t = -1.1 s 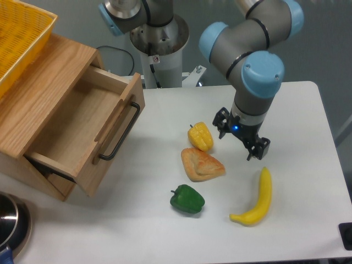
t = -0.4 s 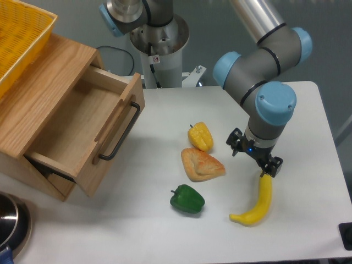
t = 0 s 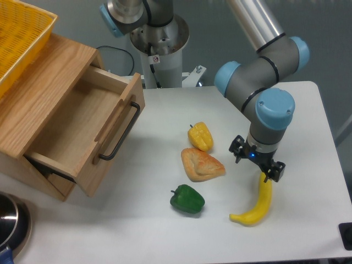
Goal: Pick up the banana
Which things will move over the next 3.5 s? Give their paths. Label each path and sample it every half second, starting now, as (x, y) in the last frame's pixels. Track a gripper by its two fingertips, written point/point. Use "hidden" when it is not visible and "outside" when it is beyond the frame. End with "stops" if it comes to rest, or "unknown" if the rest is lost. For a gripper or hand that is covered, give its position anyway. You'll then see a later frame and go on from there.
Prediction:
yellow banana: (258, 202) (258, 202) (258, 202) (258, 202) (257, 202) (252, 201) (255, 197) (249, 185)
gripper: (265, 179)/(239, 162) (280, 178)/(254, 162) (286, 179)/(260, 165) (281, 182)/(256, 169) (274, 183)/(258, 175) (268, 183)/(263, 180) (275, 178)/(270, 175) (268, 165)/(263, 162)

